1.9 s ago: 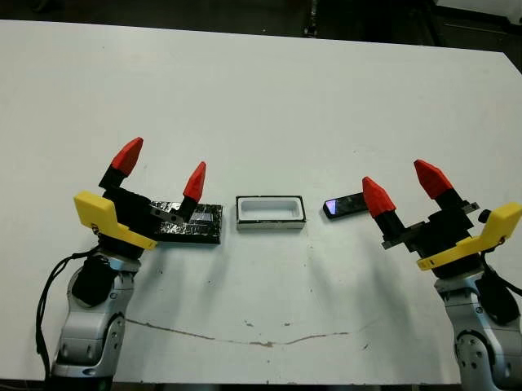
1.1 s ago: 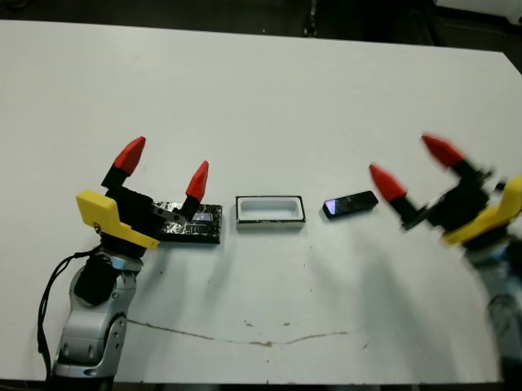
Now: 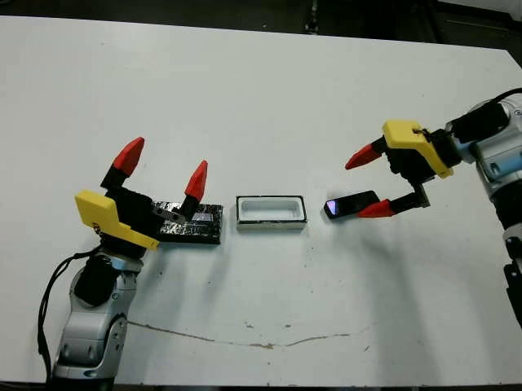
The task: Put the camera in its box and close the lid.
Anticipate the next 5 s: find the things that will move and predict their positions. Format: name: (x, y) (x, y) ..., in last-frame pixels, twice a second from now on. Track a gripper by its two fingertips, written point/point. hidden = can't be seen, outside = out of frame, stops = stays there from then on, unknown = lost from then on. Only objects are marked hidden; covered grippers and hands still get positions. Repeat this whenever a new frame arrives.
small black camera: (352, 204) (352, 204) (352, 204) (353, 206) (355, 207) (352, 175) (320, 166) (293, 184) (277, 184) (262, 185) (261, 193)
right gripper: (356, 215)/(345, 168) (352, 226)/(339, 180) (351, 234)/(339, 189) (345, 225)/(339, 197) (347, 218)/(343, 198) (343, 182)/(344, 162) (310, 170)/(314, 152) (283, 189)/(286, 171) (268, 191)/(270, 172) (254, 193)/(255, 173) (253, 200)/(253, 181)

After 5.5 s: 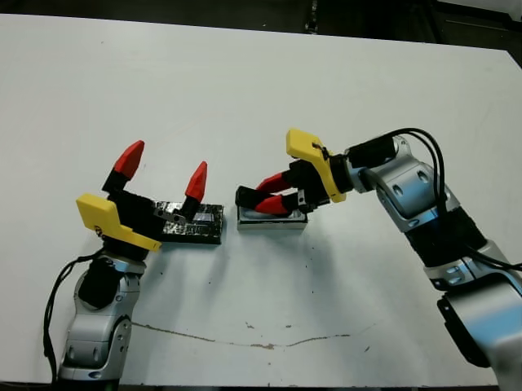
small black camera: (263, 201) (269, 203) (274, 204) (276, 206) (271, 209) stops
left gripper: (143, 141)/(206, 161) (142, 141)/(205, 161) (142, 140)/(205, 161) (141, 140)/(205, 160) (141, 142)/(204, 162) (142, 142)/(205, 163) (141, 140)/(204, 161) (131, 108)/(191, 151) (156, 118)/(180, 177) (187, 144)/(179, 211) (202, 170)/(188, 234)
right gripper: (254, 209)/(255, 190) (260, 211)/(261, 192) (265, 213)/(266, 194) (268, 215)/(268, 196) (281, 218)/(281, 193) (286, 215)/(287, 171) (316, 166)/(341, 123) (367, 179)/(394, 166) (385, 182)/(399, 178) (390, 178)/(394, 177) (388, 179)/(393, 177)

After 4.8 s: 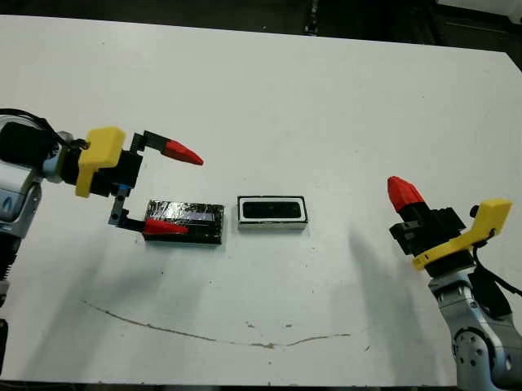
glossy black box lid: (182, 222) (182, 222) (182, 222) (182, 222) (182, 222) (185, 219) (196, 207) (212, 193) (227, 185) (237, 198) (242, 204)
left gripper: (203, 164)/(188, 231) (201, 180)/(187, 240) (197, 188)/(183, 245) (191, 189)/(178, 245) (186, 192)/(180, 243) (184, 197)/(184, 236) (191, 192)/(195, 224) (203, 180)/(212, 210) (216, 173)/(227, 202) (228, 186)/(236, 216) (234, 190)/(241, 222)
right gripper: (389, 178)/(394, 177) (387, 179)/(392, 177) (386, 179)/(391, 178) (385, 179)/(390, 178) (384, 180)/(389, 178) (383, 180)/(388, 178) (382, 181)/(387, 179) (381, 181)/(386, 179) stops

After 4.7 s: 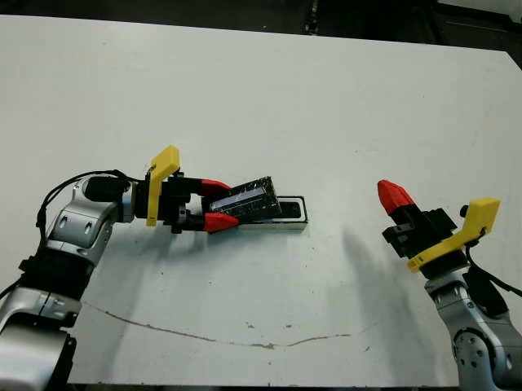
glossy black box lid: (241, 204) (243, 204) (258, 207) (272, 209) (281, 211) (280, 213) (277, 213) (274, 212) stops
left gripper: (232, 190)/(239, 222) (235, 191)/(242, 222) (250, 191)/(256, 223) (266, 192)/(269, 223) (278, 193)/(281, 225) (282, 195)/(285, 229) (278, 193)/(282, 232) (270, 189)/(275, 235) (236, 185)/(245, 232) (171, 153)/(196, 196) (136, 132)/(175, 138)

